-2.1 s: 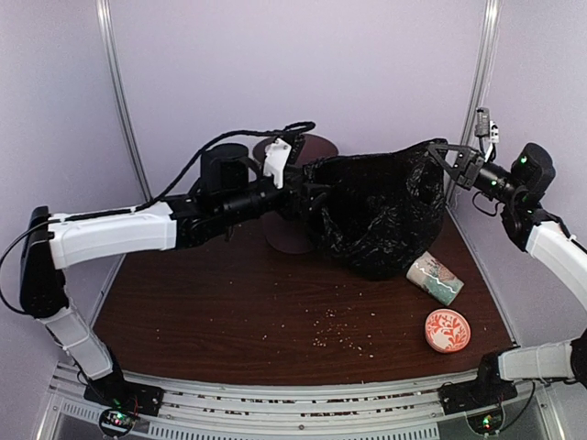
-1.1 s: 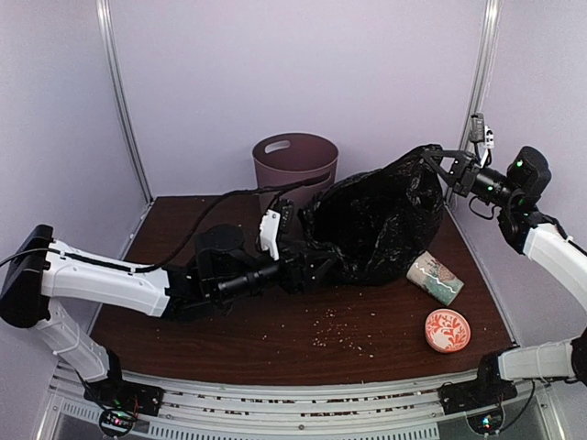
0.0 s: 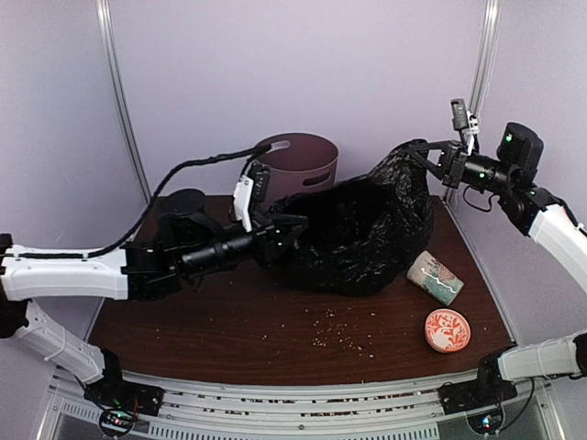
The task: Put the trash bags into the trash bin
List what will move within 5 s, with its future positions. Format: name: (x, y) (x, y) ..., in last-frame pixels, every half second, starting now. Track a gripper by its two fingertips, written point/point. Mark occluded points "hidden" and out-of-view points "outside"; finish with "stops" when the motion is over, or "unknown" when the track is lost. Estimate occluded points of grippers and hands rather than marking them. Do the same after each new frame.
black plastic trash bag: (361, 231) (262, 244) (185, 275) (168, 284) (169, 284) (170, 284) (182, 272) (188, 219) (181, 142) (223, 113) (280, 126)
mauve plastic trash bin: (295, 191) (295, 191) (295, 191) (301, 191) (306, 192) (303, 207) (311, 240) (312, 245) stops
left gripper: (305, 219)/(306, 224) (186, 194)/(188, 200) (128, 204)/(130, 209) (124, 218)/(127, 222) (123, 218)/(126, 223) (124, 219)/(127, 223) (133, 186)/(135, 191) (142, 111)/(145, 117) (155, 29)/(159, 32) (225, 0)/(230, 0) (309, 0)/(315, 0)
right gripper: (409, 146)/(408, 149) (344, 133)/(343, 138) (295, 153)/(294, 158) (278, 184)/(277, 189) (283, 203)/(281, 207) (294, 211)/(292, 217) (310, 214)/(308, 230) (349, 203)/(342, 224) (410, 186)/(401, 198) (430, 191)/(429, 195) (435, 187)/(434, 190)

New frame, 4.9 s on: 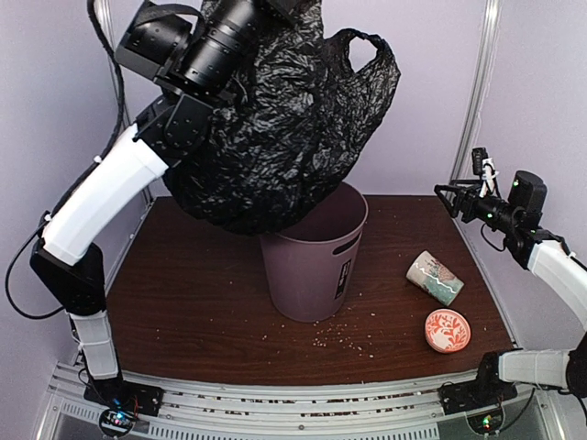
black plastic trash bag: (273, 121) (304, 144) (315, 140) (313, 135) (325, 147) (334, 160) (319, 148) (313, 147) (305, 135) (301, 118) (312, 133)
left gripper: (305, 0)/(311, 0) (323, 0)/(328, 0) (290, 0)/(296, 0) (267, 0)/(273, 0) (285, 9)/(291, 11) (296, 13)/(303, 16) (253, 9)/(260, 10) (249, 12)/(256, 13) (239, 12)/(246, 13) (222, 15)/(229, 17) (230, 10)/(237, 12)
right gripper: (436, 186)/(435, 190) (434, 189)/(433, 192) (443, 179)/(433, 191) (443, 180)/(432, 193) (443, 182)/(433, 195) (446, 188)/(441, 209) (438, 159)/(440, 192) (415, 101)/(419, 123) (411, 65)/(410, 70) (423, 22)/(422, 27) (425, 20)/(424, 25)

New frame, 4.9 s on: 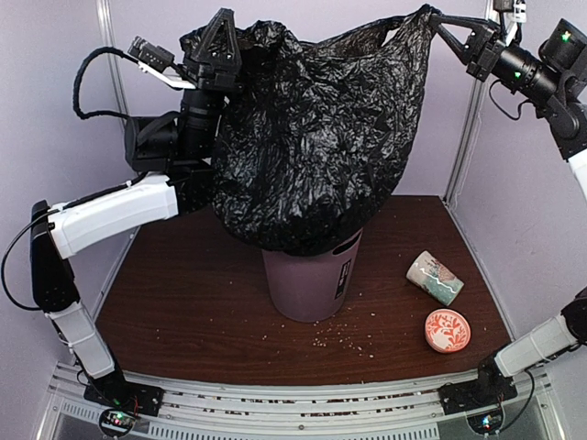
black plastic trash bag: (310, 131) (321, 141) (320, 114) (324, 140) (306, 144) (300, 146) (304, 147) (304, 148) (300, 152) (303, 155) (305, 158)
left gripper: (224, 9)/(231, 11) (255, 15)/(261, 16) (245, 9)/(252, 10) (240, 61)/(246, 64) (178, 87)/(184, 90) (177, 113)/(182, 116) (195, 123)/(201, 126) (197, 124)/(203, 127) (199, 123)/(205, 127) (211, 135)/(216, 139) (216, 142)/(220, 146)
right gripper: (431, 16)/(430, 21) (402, 36)/(401, 40) (408, 13)/(408, 18) (378, 58)/(377, 63) (329, 59)/(328, 64) (408, 83)/(405, 103) (423, 117)/(422, 123) (363, 143)/(363, 149) (352, 164)/(353, 171) (356, 169)/(356, 177) (384, 166)/(382, 177)

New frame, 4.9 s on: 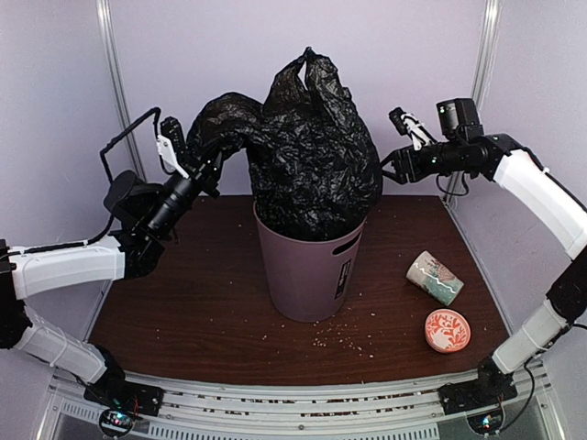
black plastic trash bag: (305, 158) (304, 158) (300, 164) (303, 176) (303, 181) (302, 184) (300, 187) (299, 191) (299, 193) (299, 197) (301, 202)
left gripper: (217, 142)/(222, 147) (211, 141)/(216, 145) (219, 154)/(224, 159) (236, 173)/(239, 178) (243, 189)/(246, 194) (245, 200)/(247, 205) (250, 212)/(252, 217) (259, 225)/(260, 230) (260, 227)/(262, 233) (264, 233)/(266, 239) (265, 237)/(266, 243)
right gripper: (379, 165)/(379, 171) (396, 170)/(389, 192) (365, 186)/(361, 204) (377, 178)/(367, 206) (376, 178)/(363, 205) (372, 177)/(357, 202) (363, 179)/(353, 197) (362, 158)/(349, 174) (358, 127)/(343, 143) (317, 136)/(315, 143) (347, 164)/(346, 169)

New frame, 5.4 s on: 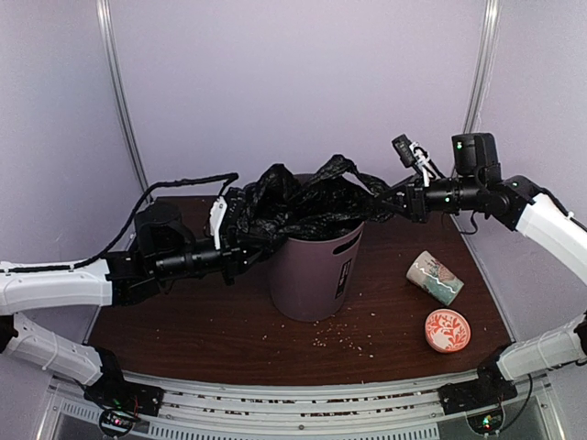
black plastic trash bag: (305, 207) (304, 217) (304, 222) (303, 227) (305, 228) (305, 226) (302, 224) (302, 222) (315, 211) stops
left gripper: (266, 243)/(267, 248) (269, 253)/(270, 258) (267, 259)/(268, 263) (260, 266)/(262, 270) (247, 257)/(254, 266) (224, 243)/(245, 262) (227, 228)/(249, 237) (235, 222)/(239, 225) (241, 191)/(242, 197) (264, 189)/(265, 194) (266, 219)/(266, 224)
right gripper: (376, 196)/(375, 202) (373, 225)/(372, 230) (376, 238)/(376, 243) (375, 254)/(375, 259) (385, 253)/(383, 266) (409, 235)/(401, 269) (379, 229)/(373, 264) (369, 222)/(363, 235) (369, 186)/(367, 191) (353, 178)/(353, 182) (353, 197)/(352, 201)

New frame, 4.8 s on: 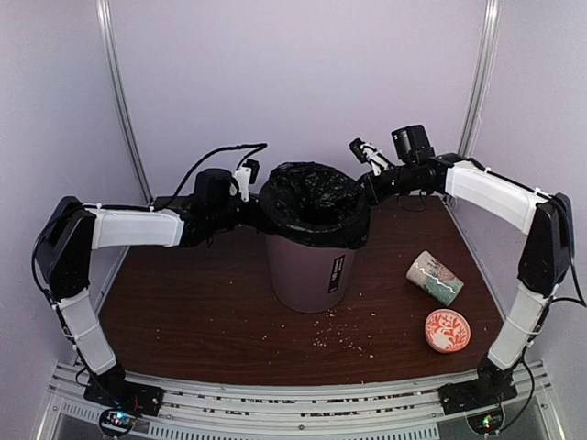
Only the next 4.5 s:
black plastic trash bag: (313, 206) (313, 210) (314, 211) (317, 212) (314, 212) (307, 215) stops
left gripper: (267, 210)/(268, 215) (263, 233)/(264, 238) (253, 237)/(254, 241) (243, 227)/(244, 231) (256, 216)/(257, 223) (259, 261)/(260, 266) (245, 261)/(245, 266) (229, 238)/(230, 242) (248, 248)/(249, 253) (254, 256)/(255, 260)
right gripper: (349, 190)/(349, 194) (358, 207)/(358, 211) (372, 212)/(372, 217) (386, 222)/(385, 226) (369, 244)/(368, 249) (352, 260)/(352, 264) (365, 257)/(365, 261) (372, 231)/(372, 235) (355, 238)/(355, 243) (349, 244)/(349, 249)

